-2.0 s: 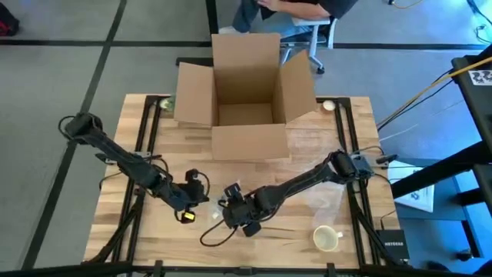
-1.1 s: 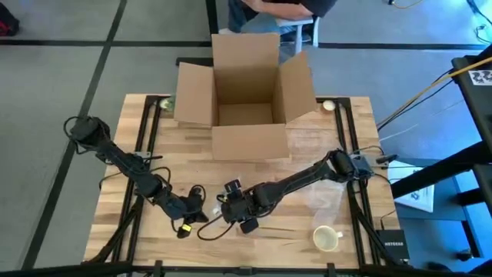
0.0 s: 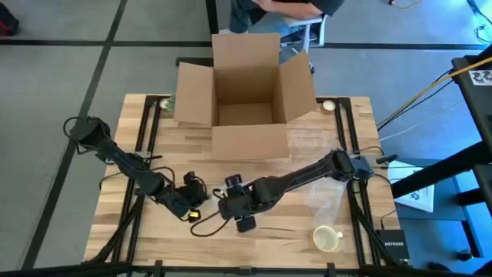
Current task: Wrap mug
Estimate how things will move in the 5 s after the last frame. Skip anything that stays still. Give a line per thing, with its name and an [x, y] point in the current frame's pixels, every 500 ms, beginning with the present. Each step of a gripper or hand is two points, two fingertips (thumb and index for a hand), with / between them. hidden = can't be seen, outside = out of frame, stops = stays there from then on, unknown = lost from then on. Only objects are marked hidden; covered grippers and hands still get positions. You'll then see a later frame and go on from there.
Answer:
right gripper: [227, 204]/[224, 194] [233, 204]/[230, 194] [227, 205]/[224, 195] [222, 205]/[220, 195] [216, 205]/[215, 197] [215, 203]/[215, 197] [227, 199]/[226, 193] [232, 198]/[232, 191] [229, 201]/[227, 193] stops

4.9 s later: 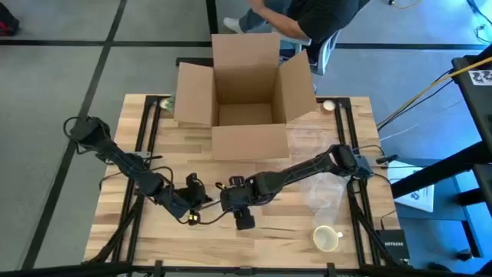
right gripper: [225, 204]/[224, 195] [233, 195]/[231, 186] [230, 193]/[228, 186] [224, 194]/[223, 187] [218, 193]/[217, 186] [217, 193]/[216, 185] [223, 197]/[221, 186] [231, 203]/[228, 189] [237, 207]/[233, 191] [234, 206]/[230, 193] [231, 204]/[228, 194]

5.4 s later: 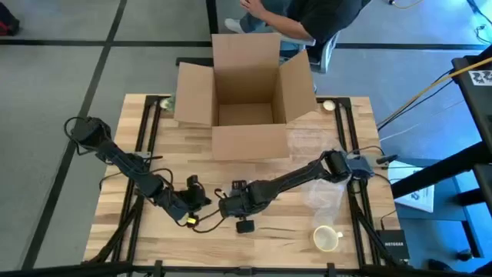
white mug: [231, 196] [231, 151] [231, 106] [231, 78] hidden hidden hidden [235, 110] stops
bubble wrap sheet: [231, 197] [232, 152] [233, 106] [235, 85] [240, 100] [242, 109] [240, 110] stops
right gripper: [228, 203]/[227, 195] [231, 158]/[229, 151] [234, 113]/[232, 106] [235, 91]/[234, 84] [235, 104]/[234, 96] [235, 112]/[233, 104] [234, 114]/[233, 102] [236, 103]/[237, 89] [253, 117]/[254, 103] [276, 144]/[276, 131] [308, 193]/[301, 181]
human hand: [245, 0]/[241, 2] [250, 2]/[245, 5] [255, 4]/[249, 8] [254, 5]/[247, 8] [242, 3]/[235, 6] [235, 2]/[228, 5] [238, 1]/[232, 4] stops

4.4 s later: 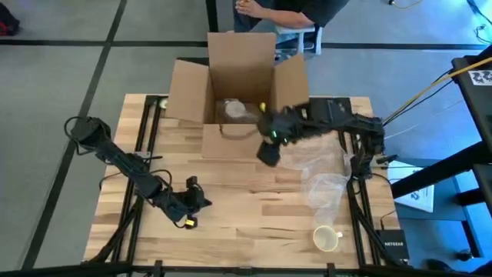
bubble wrap sheet: [320, 175] [320, 175] [319, 176] [309, 182] [286, 191] [259, 199] [256, 199] [254, 199] [252, 199] [253, 199] [256, 203]
left gripper: [212, 204]/[212, 202] [212, 204]/[212, 202] [212, 205]/[212, 202] [213, 205]/[213, 203] [216, 209]/[216, 206] [220, 211]/[220, 209] [219, 203]/[219, 200] [218, 194]/[218, 191] [228, 209]/[228, 206] [220, 229]/[221, 227] [228, 227]/[228, 225]
right gripper: [269, 135]/[271, 121] [301, 183]/[296, 171] [310, 201]/[306, 194] [284, 205]/[283, 201] [250, 209]/[250, 206] [227, 208]/[230, 200] [246, 214]/[249, 202] [265, 219]/[268, 205] [265, 203]/[269, 191] [259, 195]/[262, 189] [258, 195]/[261, 190]

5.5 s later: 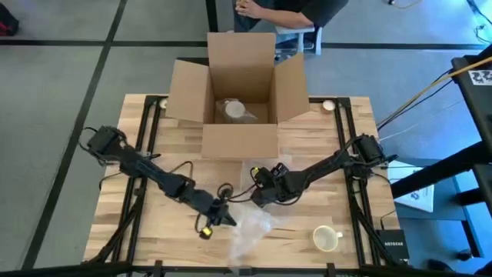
bubble wrap sheet: [259, 207] [258, 206] [258, 204] [257, 203] [257, 201] [254, 196] [248, 199] [239, 206] [237, 212] stops
left gripper: [235, 225]/[236, 223] [233, 215]/[235, 212] [237, 228]/[238, 225] [235, 223]/[238, 219] [233, 217]/[238, 211] [215, 213]/[220, 205] [201, 210]/[205, 205] [183, 234]/[186, 229] [167, 238]/[171, 223] [180, 220]/[181, 204] [183, 205]/[182, 190]
right gripper: [258, 196]/[260, 192] [258, 196]/[260, 192] [258, 196]/[260, 192] [258, 196]/[260, 191] [257, 194]/[259, 189] [255, 193]/[257, 189] [251, 190]/[253, 185] [251, 185]/[253, 180] [251, 183]/[253, 178] [251, 184]/[252, 178] [257, 186]/[258, 173]
human hand: [241, 1]/[236, 4] [240, 1]/[235, 5] [240, 2]/[234, 5] [240, 2]/[234, 5] [240, 2]/[234, 5] [240, 1]/[234, 5] [241, 2]/[234, 5] [241, 7]/[236, 11] [241, 2]/[235, 5] [231, 1]/[225, 4] [235, 1]/[228, 4]

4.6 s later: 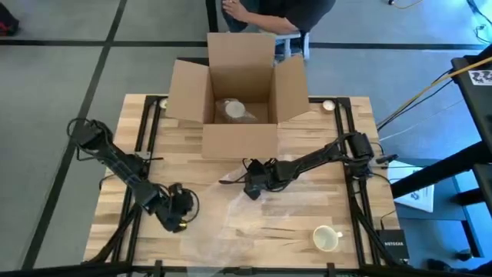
cream mug: [326, 239] [326, 239] [326, 239] [326, 239] hidden hidden hidden [234, 196] stops
left gripper: [182, 217]/[183, 200] [184, 202]/[182, 188] [189, 199]/[190, 189] [191, 199]/[191, 189] [194, 197]/[194, 191] [194, 196]/[195, 191] [194, 196]/[195, 191] [194, 196]/[195, 191] [195, 197]/[195, 191] [197, 198]/[197, 194] [203, 197]/[203, 193]
right gripper: [251, 184]/[252, 178] [259, 186]/[260, 172] [314, 219]/[317, 205] [323, 237]/[327, 228] [314, 229]/[318, 223] [264, 206]/[266, 201] [246, 199]/[248, 194] [232, 192]/[234, 186] [236, 193]/[240, 181] [262, 203]/[265, 190] [282, 200]/[284, 187]

